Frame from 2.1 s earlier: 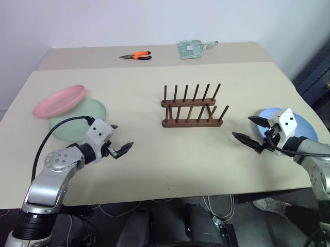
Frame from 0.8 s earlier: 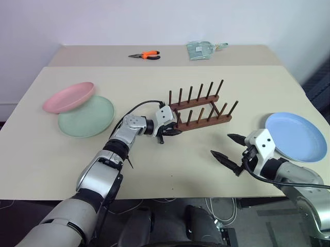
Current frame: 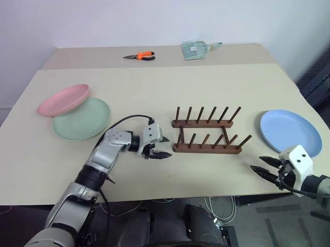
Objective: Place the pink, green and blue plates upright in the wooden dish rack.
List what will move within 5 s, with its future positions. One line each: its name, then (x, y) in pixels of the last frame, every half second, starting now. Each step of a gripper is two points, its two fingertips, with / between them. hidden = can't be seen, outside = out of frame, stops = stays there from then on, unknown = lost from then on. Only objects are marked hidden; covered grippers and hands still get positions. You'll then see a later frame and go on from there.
wooden dish rack: (207, 133) (202, 124) (199, 113) (197, 108) stops
pink plate: (63, 100) (61, 102) (62, 102) (61, 102) (61, 101) (61, 98) (63, 94) (63, 93) (77, 80) (144, 35) (198, 45)
left gripper: (170, 140)/(172, 155) (168, 142)/(170, 149) (172, 132)/(175, 137) (147, 108)/(155, 115) (90, 94)/(106, 97) (52, 109)/(64, 108) (54, 104)/(62, 107) (57, 103)/(62, 106) (69, 93)/(72, 95) (124, 59)/(127, 61) (162, 60)/(166, 62)
right gripper: (259, 157)/(250, 165) (241, 148)/(238, 152) (225, 132)/(223, 136) (213, 121)/(205, 133) (202, 114)/(191, 135) (197, 118)/(187, 138) (197, 121)/(187, 141) (198, 121)/(188, 141) (202, 110)/(190, 132) (209, 72)/(197, 100) (197, 74)/(194, 93)

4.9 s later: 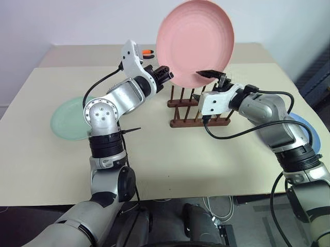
pink plate: (195, 44) (206, 50) (232, 55) (236, 71) (234, 87) (231, 90) stops
green plate: (79, 118) (79, 118) (79, 118) (81, 118) (81, 118) (78, 119) (79, 118) (127, 77) (169, 55) (196, 49) (214, 64)
left gripper: (164, 66)/(168, 67) (152, 38)/(157, 39) (156, 102)/(167, 116) (163, 120)/(174, 137) (159, 116)/(172, 133) (74, 110)/(92, 112) (61, 125)/(67, 128) (100, 76)/(103, 78) (122, 66)/(128, 68) (126, 88)/(136, 94) (148, 110)/(160, 119)
right gripper: (195, 72)/(192, 95) (201, 82)/(203, 87) (231, 65)/(234, 68) (237, 72)/(240, 74) (264, 55)/(250, 59) (199, 89)/(190, 115) (168, 114)/(162, 143) (169, 90)/(163, 121) (179, 72)/(177, 94) (197, 63)/(197, 72) (209, 67)/(212, 68)

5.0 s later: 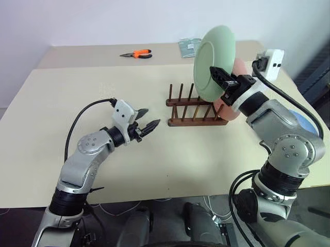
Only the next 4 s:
pink plate: (230, 90) (229, 90) (237, 91) (232, 89) (231, 89) (230, 89) (230, 89) (234, 90) (237, 91)
green plate: (214, 64) (211, 80) (212, 91) (207, 90) (206, 90) (206, 90) (205, 90) (208, 90) (211, 91)
blue plate: (288, 132) (287, 131) (294, 135) (291, 131) (256, 111) (199, 77) (169, 67) (177, 78) (185, 89)
left gripper: (148, 110)/(160, 119) (154, 115)/(165, 126) (159, 120)/(170, 131) (164, 123)/(174, 134) (160, 122)/(169, 134) (152, 121)/(161, 131) (146, 120)/(156, 131) (145, 122)/(154, 132) (144, 124)/(153, 134)
right gripper: (209, 67)/(212, 68) (205, 75)/(208, 75) (311, 28)/(273, 41) (275, 114)/(266, 124) (240, 108)/(238, 111) (192, 68)/(190, 70) (171, 52)/(168, 54) (200, 59)/(193, 66) (230, 66)/(217, 78)

